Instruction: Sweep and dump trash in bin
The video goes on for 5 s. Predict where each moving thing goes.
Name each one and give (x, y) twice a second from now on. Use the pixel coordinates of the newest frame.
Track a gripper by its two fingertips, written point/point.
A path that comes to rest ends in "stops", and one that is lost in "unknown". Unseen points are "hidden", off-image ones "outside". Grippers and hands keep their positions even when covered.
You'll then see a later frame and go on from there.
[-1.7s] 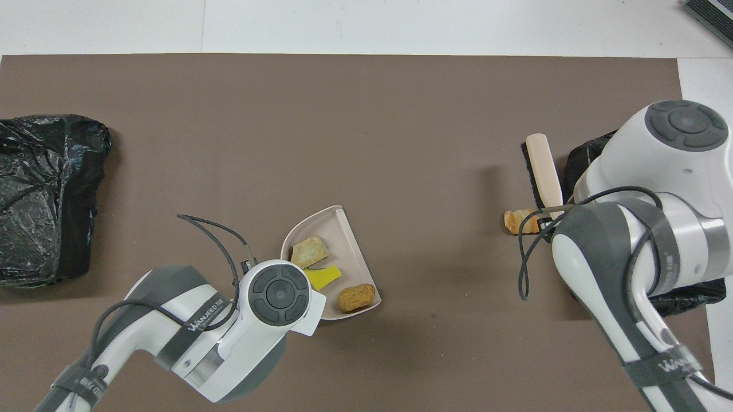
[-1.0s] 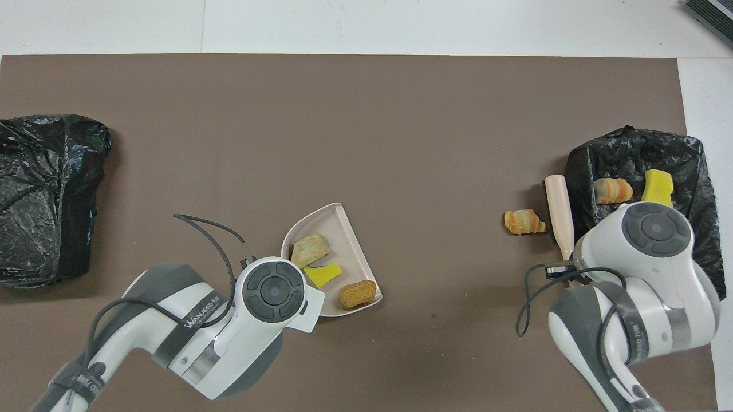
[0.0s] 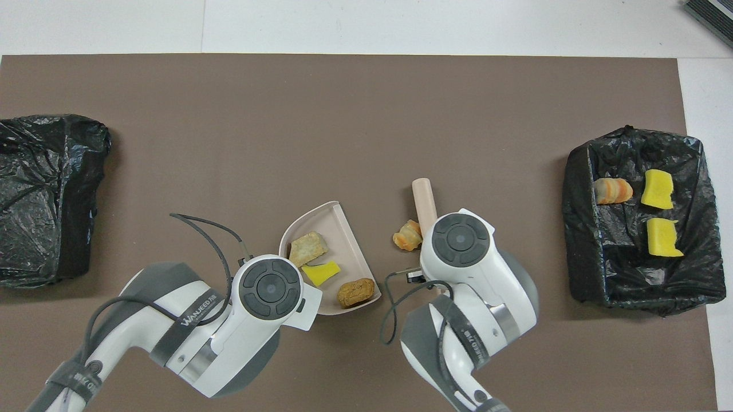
beige dustpan: (322, 263) (317, 262) (313, 260) (265, 229) (180, 201) (62, 184) (0, 181) (0, 195) hidden hidden hidden
beige hand brush: (433, 244) (413, 254) (392, 265) (384, 284) (362, 305) (336, 324) stops
striped croissant piece: (408, 236) (369, 244) (331, 252) (286, 223) (207, 196) (97, 183) (19, 180) (5, 193) (16, 182) (31, 172) (32, 172)
pale bread chunk: (306, 247) (301, 244) (296, 240) (251, 211) (170, 182) (56, 167) (0, 160) hidden (2, 184) hidden (0, 184)
yellow sponge piece: (321, 272) (311, 272) (300, 272) (252, 245) (168, 218) (57, 205) hidden hidden hidden hidden hidden
brown nugget: (355, 292) (349, 292) (343, 293) (296, 266) (214, 241) (100, 229) (21, 227) (0, 238) (19, 249) (26, 255) (26, 255)
robot's left gripper: (260, 299)/(255, 285) (260, 299)/(254, 286) (247, 288)/(243, 274) (212, 260)/(209, 245) (93, 224)/(89, 208) outside outside outside outside outside outside
robot's right gripper: (445, 275)/(433, 277) (376, 298)/(364, 300) (407, 306)/(394, 308) (415, 337)/(401, 340) (373, 346)/(359, 348) (345, 360)/(332, 360) (355, 356)/(322, 357) (390, 337)/(339, 339) (462, 291)/(406, 302) (584, 234)/(530, 257) (666, 220)/(613, 241)

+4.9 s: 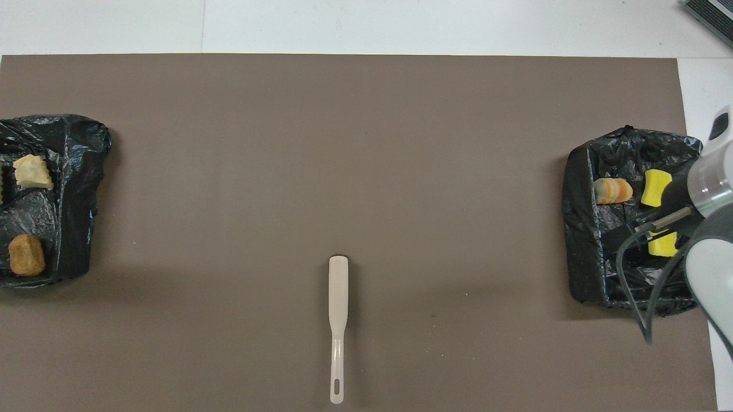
beige dustpan: hidden hidden hidden (7, 212) (79, 200) (150, 188) (212, 168) (267, 137) (308, 124) (330, 130) (340, 138)
robot's left gripper: outside outside outside outside outside (89, 248)/(74, 237) (181, 241)/(164, 235) (279, 203)/(264, 202) (314, 181)/(300, 183) (351, 197)/(337, 198) (358, 193)/(332, 196)
robot's right gripper: (659, 220)/(606, 242) (707, 203)/(646, 221) (721, 205)/(657, 217) (732, 206)/(669, 214) outside/(670, 212) (729, 201)/(664, 207) stops

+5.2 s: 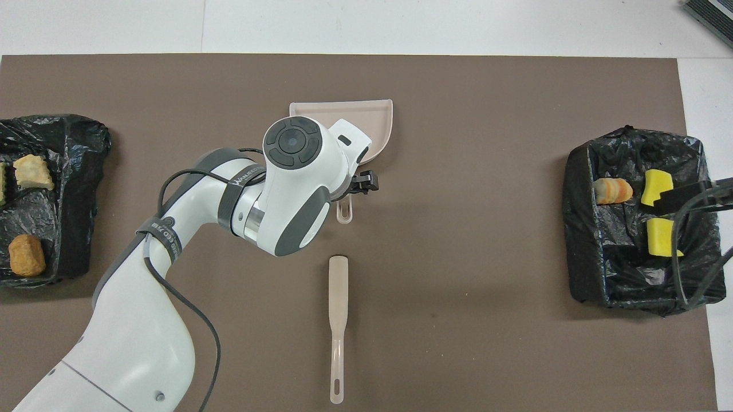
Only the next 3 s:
robot's left gripper: (363, 188)/(323, 193) (287, 184)/(239, 192) (187, 203)/(130, 208) (133, 252)/(64, 252) (88, 247)/(17, 241) (58, 214)/outside (57, 214)/outside

